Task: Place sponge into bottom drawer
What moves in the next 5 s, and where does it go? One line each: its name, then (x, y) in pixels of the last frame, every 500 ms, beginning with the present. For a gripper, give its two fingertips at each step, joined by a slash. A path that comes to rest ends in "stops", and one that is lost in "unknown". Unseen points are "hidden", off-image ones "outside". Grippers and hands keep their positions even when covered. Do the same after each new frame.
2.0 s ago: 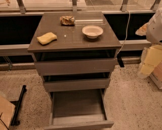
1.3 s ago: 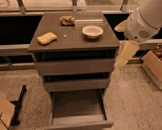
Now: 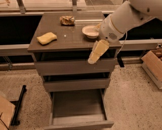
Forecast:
yellow sponge: (47, 38) (47, 38) (47, 38) (47, 38) (47, 38) (47, 38) (47, 38) (46, 38) (46, 38) (47, 38) (51, 37)
robot gripper: (91, 62)/(93, 29) (80, 57)/(84, 27) (69, 51)/(75, 24) (61, 48)/(69, 24) (55, 47)/(65, 24) (49, 44)/(62, 24) (45, 44)/(57, 26) (42, 43)/(53, 28) (40, 42)/(49, 30) (40, 42)/(47, 32) (45, 41)/(48, 34)

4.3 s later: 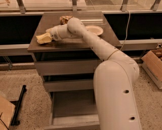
yellow sponge: (46, 38) (50, 37) (54, 42) (58, 53) (60, 68) (63, 79) (65, 86) (65, 90) (68, 92) (74, 96) (83, 101)
robot gripper: (39, 42)/(46, 31) (44, 41)/(47, 33) (48, 45)/(50, 38) (51, 57)/(54, 49) (54, 73)/(56, 64) (57, 83)/(58, 76) (59, 89)/(61, 82) (60, 93)/(62, 86) (63, 95)/(65, 88) (70, 98)/(71, 93) (79, 103)/(79, 97)

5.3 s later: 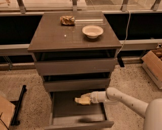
yellow sponge: (83, 101) (81, 103) (80, 106) (82, 107) (83, 108) (84, 111) (85, 115) stops
robot gripper: (79, 103)/(79, 97) (77, 105)/(78, 100) (77, 108)/(78, 104) (78, 109)/(79, 105) (80, 109)/(80, 106) (80, 110)/(82, 106) (79, 111)/(86, 105) (79, 111)/(88, 102) (80, 111)/(91, 99) (81, 111)/(93, 97) (82, 110)/(93, 96)

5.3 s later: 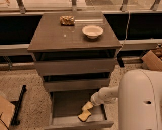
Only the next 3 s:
robot gripper: (83, 109)/(93, 95) (90, 114)/(99, 95) (103, 116)/(110, 93) (114, 110)/(119, 83) (120, 97)/(124, 67) (121, 71)/(127, 40) (123, 58)/(129, 28)

